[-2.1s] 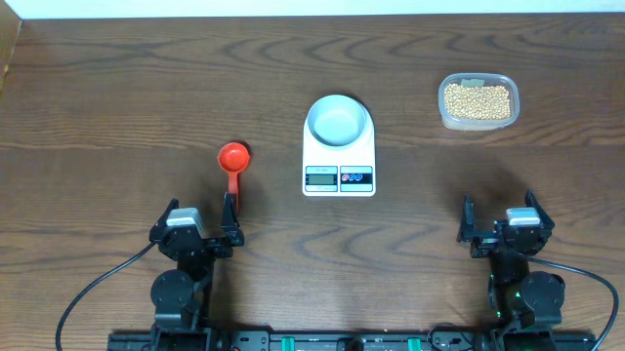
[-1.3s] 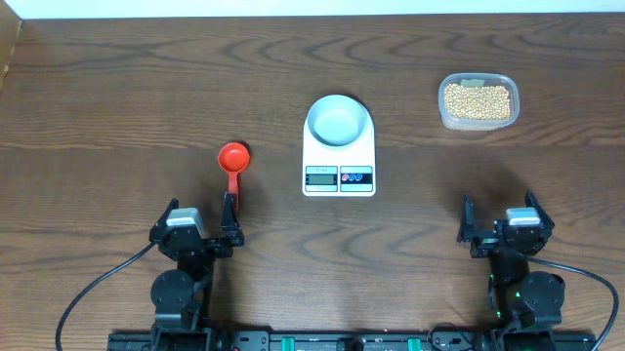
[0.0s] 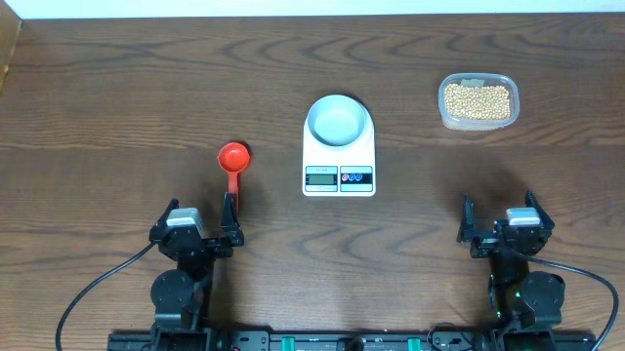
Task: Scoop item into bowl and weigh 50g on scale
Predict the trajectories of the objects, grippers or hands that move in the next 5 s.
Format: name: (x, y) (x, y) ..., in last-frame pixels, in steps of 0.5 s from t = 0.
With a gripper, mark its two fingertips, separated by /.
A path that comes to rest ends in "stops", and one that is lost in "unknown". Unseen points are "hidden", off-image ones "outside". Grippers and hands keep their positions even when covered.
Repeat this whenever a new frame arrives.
robot's left gripper: (177, 200)/(227, 196) (177, 200)/(227, 196) (177, 200)/(227, 196) (177, 200)/(227, 196) (177, 199)/(227, 196) (177, 199)/(227, 196) (180, 200)/(229, 197) (180, 199)/(229, 195) (169, 156)/(223, 155) (172, 121)/(225, 126) (174, 134)/(223, 137)

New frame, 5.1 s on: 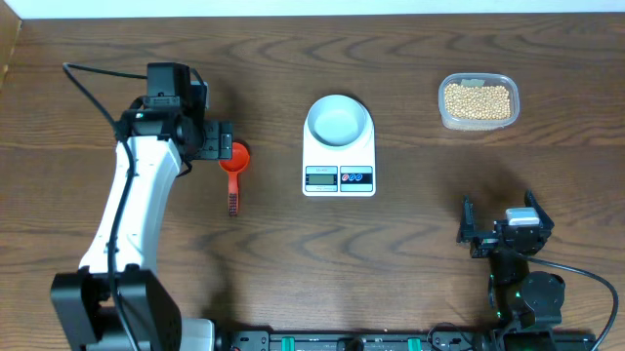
robot's left gripper: (175, 138)/(223, 141) (188, 157)/(232, 160) (191, 157)/(234, 160) (191, 157)/(234, 160) (191, 154)/(234, 157) (195, 161)/(236, 165) (195, 158)/(236, 162) (198, 160)/(238, 163) (198, 163)/(239, 166) (202, 162)/(235, 164) (208, 162)/(230, 164)

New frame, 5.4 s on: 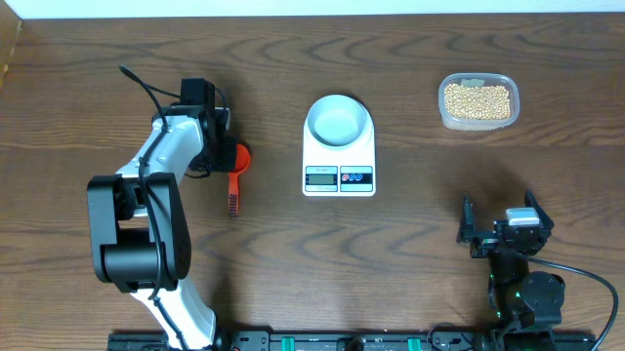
red measuring scoop: (234, 173) (232, 174) (229, 176) (229, 177) (229, 176) (227, 172) (224, 155) (221, 141) (226, 142) (237, 135) (245, 129)
robot's left gripper: (211, 162)/(226, 163) (215, 162)/(223, 163) (218, 163)/(220, 163) (218, 163)/(220, 163) (218, 164)/(219, 164) (215, 158)/(217, 158) (206, 140)/(208, 140) (197, 129)/(199, 128) (200, 147)/(201, 146) (217, 146)/(217, 145) (226, 141)/(227, 139)

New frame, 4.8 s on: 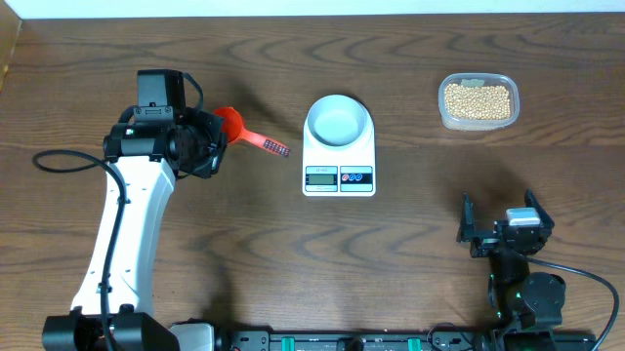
red measuring scoop: (244, 132) (245, 126) (245, 124) (250, 120) (256, 117) (296, 125) (320, 125) (336, 125) (341, 127) (348, 130) (348, 132)
robot's left gripper: (224, 141)/(224, 139) (226, 137)/(226, 136) (227, 137)/(227, 136) (233, 135)/(233, 133) (241, 131)/(242, 129) (278, 135)/(278, 133) (313, 134)/(314, 132) (317, 133)/(317, 131) (329, 139)/(330, 137) stops
robot's right gripper: (466, 196)/(523, 192) (463, 192)/(519, 185) (448, 156)/(501, 145) (403, 132)/(433, 116) (373, 134)/(395, 124) (349, 147)/(372, 134) (345, 150)/(366, 137) (347, 149)/(365, 138) (348, 149)/(364, 138) (351, 147)/(361, 140) (354, 144)/(358, 141)

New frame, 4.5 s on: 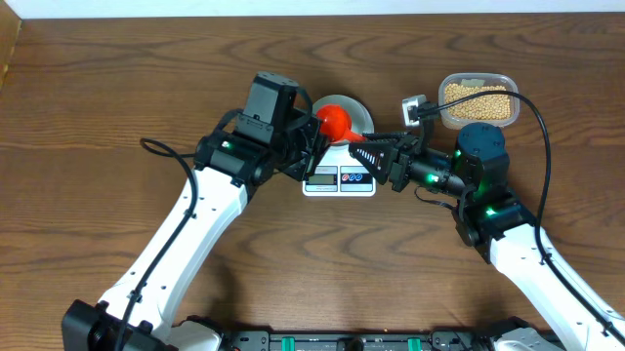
red measuring scoop: (348, 130) (348, 132) (348, 133) (349, 135) (353, 135) (365, 128) (379, 121) (393, 115) (409, 107) (422, 102) (427, 100)
robot's left gripper: (330, 140)/(330, 138) (330, 141)/(331, 139) (330, 141)/(331, 139) (326, 150)/(335, 129) (323, 156)/(337, 122) (318, 153)/(334, 120) (296, 142)/(316, 112) (283, 132)/(313, 117) (274, 129)/(320, 133) (294, 135)/(297, 136) (300, 141)/(301, 141)
robot's right gripper: (351, 147)/(361, 140) (354, 144)/(358, 141) (357, 143)/(357, 143) (357, 144)/(357, 144) (359, 143)/(359, 143) (371, 137)/(371, 137) (387, 129)/(387, 129) (397, 124)/(397, 124) (414, 117)/(414, 117) (432, 110)/(432, 110) (433, 110)/(433, 110)

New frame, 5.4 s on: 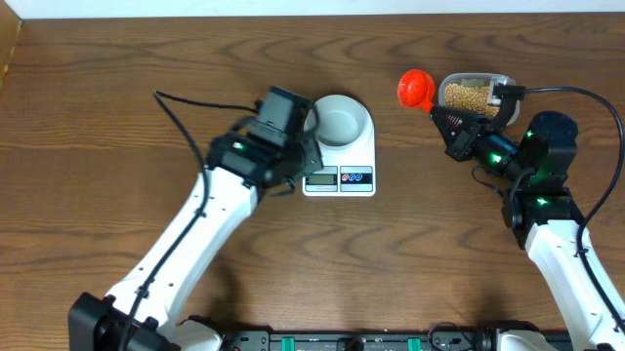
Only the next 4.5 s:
red measuring scoop: (427, 100) (425, 107) (423, 111) stops
robot's left gripper: (307, 157)/(309, 157) (322, 167)/(323, 166) (320, 178)/(322, 178) (326, 174)/(327, 174) (331, 176)/(332, 175) (339, 173)/(341, 172) (342, 175)/(343, 174) stops
robot's right gripper: (433, 110)/(433, 110) (430, 115)/(430, 115) (429, 119)/(429, 119) stops

